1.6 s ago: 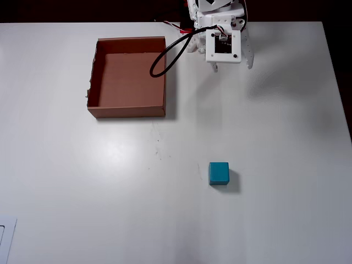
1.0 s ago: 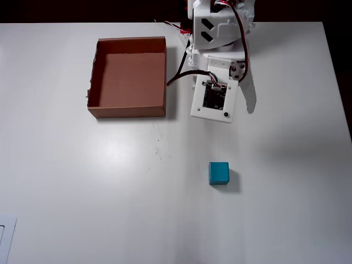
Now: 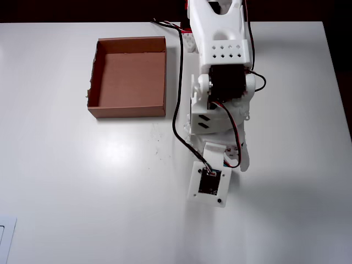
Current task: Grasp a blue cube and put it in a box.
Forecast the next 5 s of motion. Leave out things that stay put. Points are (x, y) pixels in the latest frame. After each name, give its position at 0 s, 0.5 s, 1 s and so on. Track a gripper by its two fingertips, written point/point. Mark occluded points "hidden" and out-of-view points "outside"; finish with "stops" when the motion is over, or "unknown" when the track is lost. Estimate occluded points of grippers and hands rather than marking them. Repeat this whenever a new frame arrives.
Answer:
blue cube: (219, 173) (219, 173) (219, 173) (219, 173) (219, 173) (219, 173) (219, 173) (221, 173) (222, 173) (221, 163) (193, 140)
gripper: (217, 165)/(206, 176) (217, 169)/(207, 179) (218, 171)/(198, 193) (212, 173)/(195, 191) (215, 176)/(201, 192) (216, 178)/(208, 187) (217, 179)/(212, 185) (220, 178)/(218, 180) (220, 178)/(219, 179) (224, 172)/(223, 173) (199, 145)/(197, 146)

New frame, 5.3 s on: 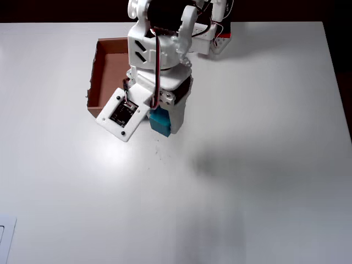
blue cube: (161, 122) (135, 82) (124, 61) (129, 73) (133, 80) (133, 80) (133, 80) (133, 80) (134, 82) (135, 84) (136, 85)
gripper: (166, 126)/(165, 126) (129, 83)/(127, 83) (123, 63)/(122, 62) (128, 76)/(126, 76) (131, 83)/(130, 83) (130, 83)/(129, 83) (136, 83)/(120, 81) (138, 83)/(113, 81) (132, 85)/(106, 84) (169, 93)/(164, 94) (174, 86)/(174, 86)

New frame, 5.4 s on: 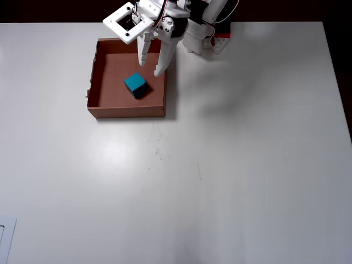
gripper: (150, 70)/(150, 70) (157, 65)/(157, 65) (155, 67)/(155, 67) (154, 65)/(154, 65) (147, 64)/(147, 64) (152, 63)/(152, 63) (155, 65)/(155, 65) (153, 67)/(146, 65) (157, 69)/(148, 67) (148, 74)/(139, 71) (152, 73)/(144, 71)

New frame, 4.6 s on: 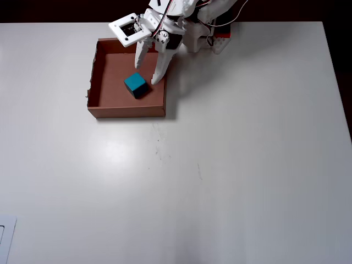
gripper: (145, 75)/(136, 72) (154, 73)/(145, 71) (154, 72)/(146, 70) (155, 72)/(146, 70) (156, 72)/(147, 70) (157, 71)/(149, 70) (158, 71)/(149, 69) stops

